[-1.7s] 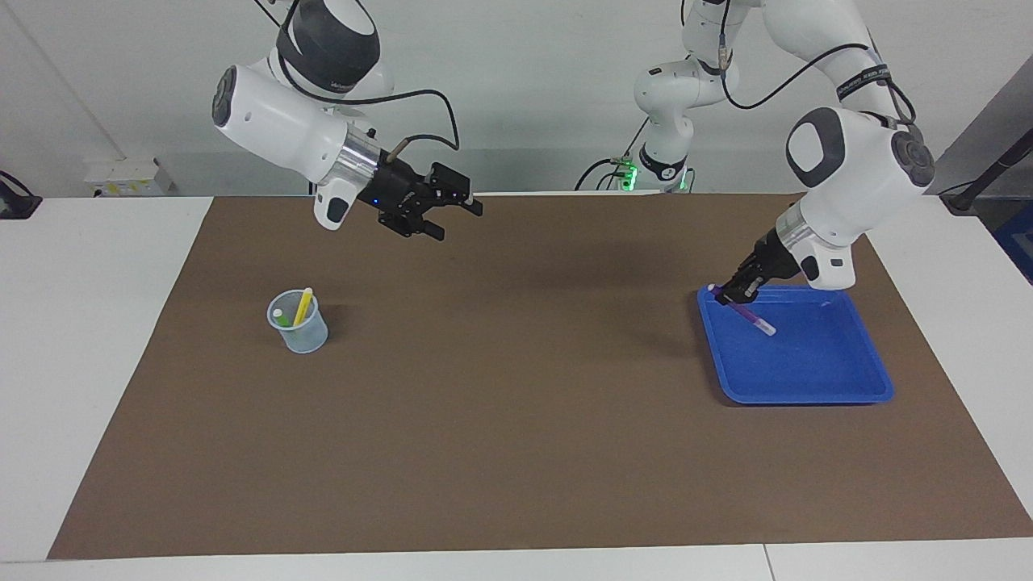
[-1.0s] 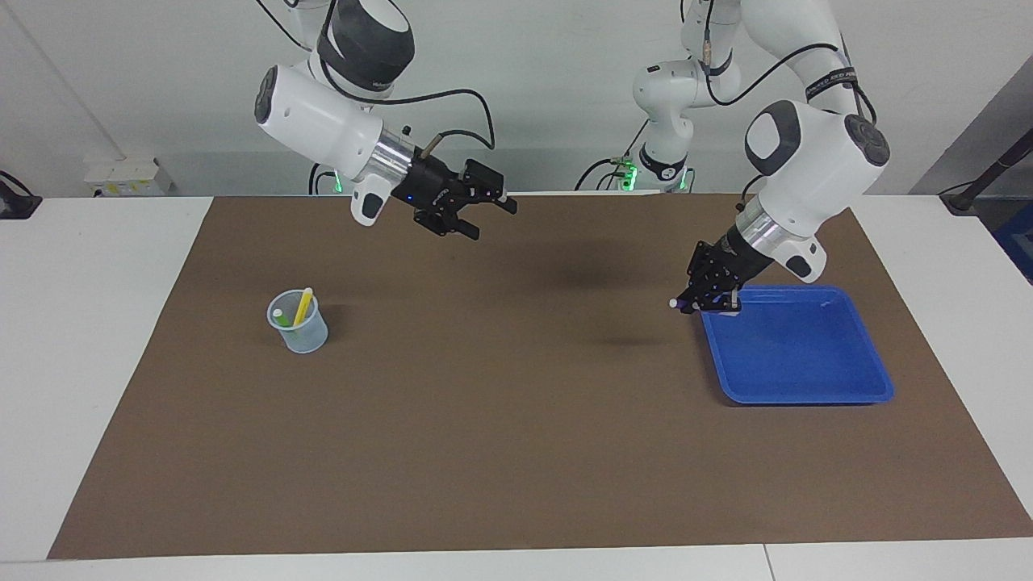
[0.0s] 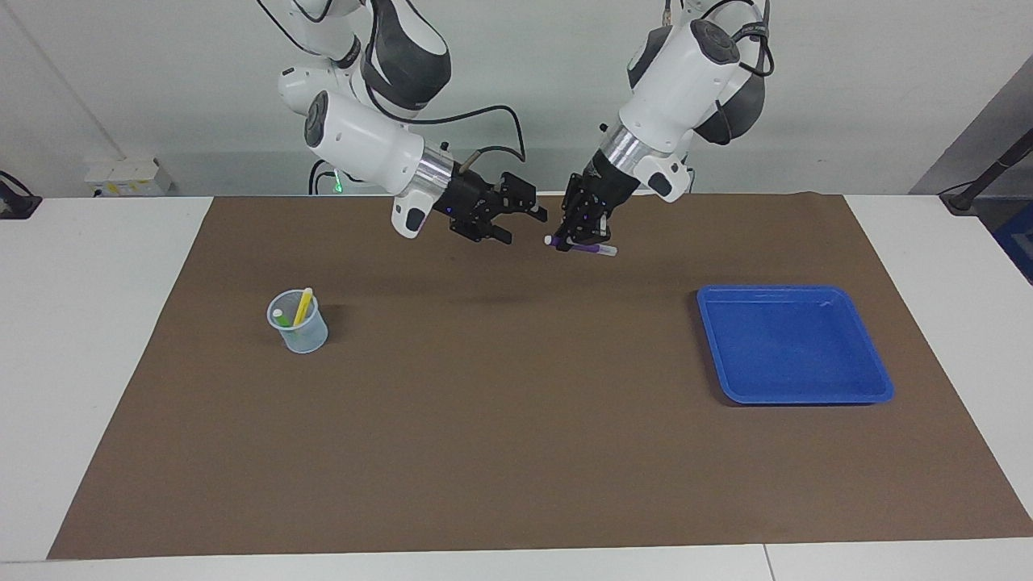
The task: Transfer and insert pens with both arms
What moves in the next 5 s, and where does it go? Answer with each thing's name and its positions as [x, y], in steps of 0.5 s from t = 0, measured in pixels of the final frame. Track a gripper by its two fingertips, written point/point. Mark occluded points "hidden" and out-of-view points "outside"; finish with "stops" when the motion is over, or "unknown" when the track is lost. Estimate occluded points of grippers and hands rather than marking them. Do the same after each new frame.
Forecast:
purple pen: [581, 245] [567, 241] [559, 239] [558, 237] [555, 236] [552, 236] [542, 236] [509, 240] [441, 250] [375, 255] [311, 262]
robot's left gripper: [562, 249]/[559, 241] [541, 240]/[540, 233] [538, 240]/[536, 233] [536, 239]/[535, 232] [535, 235]/[533, 228] [533, 236]/[531, 229] [533, 235]/[529, 216] [596, 252]/[583, 212] [711, 267]/[700, 229] [767, 267]/[766, 233] [782, 270]/[783, 237]
robot's right gripper: [512, 239]/[545, 218] [517, 238]/[544, 221] [525, 234]/[541, 224] [524, 234]/[539, 224] [524, 233]/[533, 227] [524, 233]/[531, 228] [523, 231]/[531, 226] [490, 239]/[498, 235] [423, 245]/[433, 242] [365, 246]/[375, 244] [295, 255]/[306, 253]

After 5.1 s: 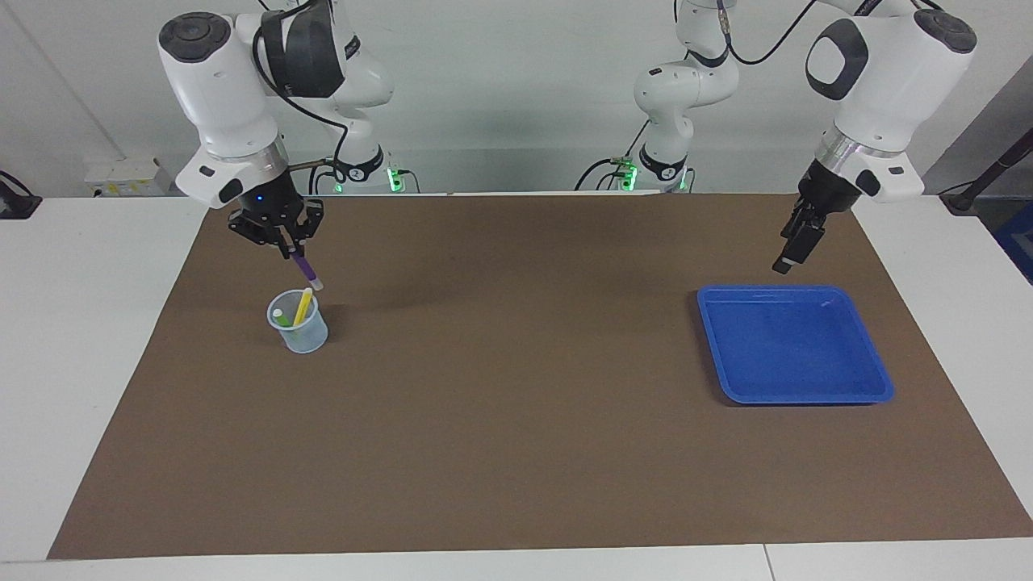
purple pen: [302, 263] [282, 275] [284, 285] [289, 298] [292, 311] [298, 318] stops
robot's left gripper: [781, 269]/[789, 238] [778, 266]/[809, 246] [768, 250]/[815, 240] [758, 225]/[807, 216] [761, 242]/[809, 234] [757, 250]/[804, 242] [763, 237]/[811, 229] stops
robot's right gripper: [287, 255]/[298, 253] [265, 264]/[276, 262] [269, 275]/[280, 274] [274, 285]/[285, 284] [273, 307]/[284, 306] [274, 316]/[285, 314] [256, 314]/[299, 309] [242, 301]/[295, 295] [228, 287]/[285, 282] [212, 272]/[273, 267] [218, 268]/[278, 262]

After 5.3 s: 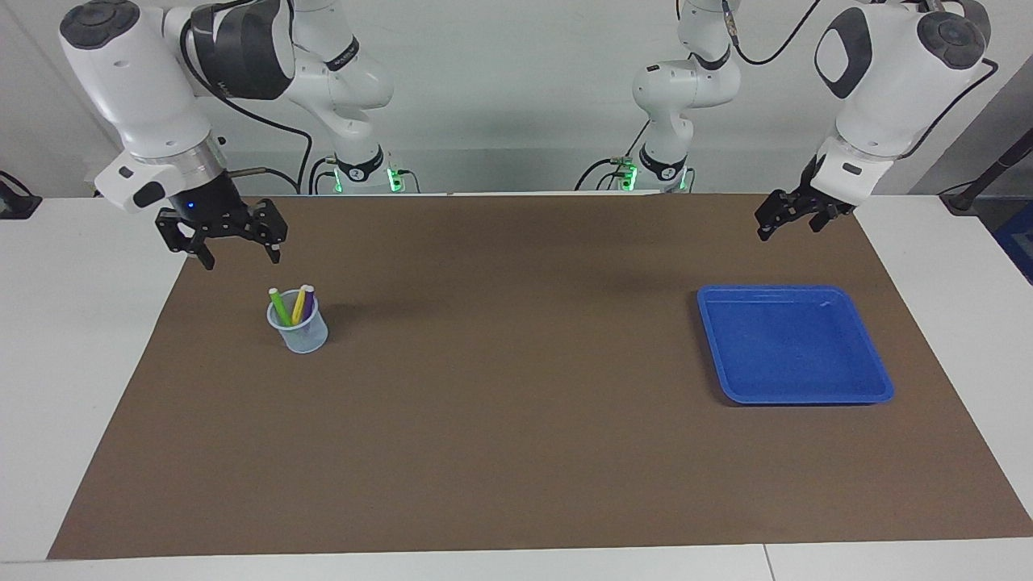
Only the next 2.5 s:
robot's right gripper: [213, 266]/[274, 260] [205, 257]/[268, 251] [197, 236]/[259, 232] [200, 218]/[261, 214] stops

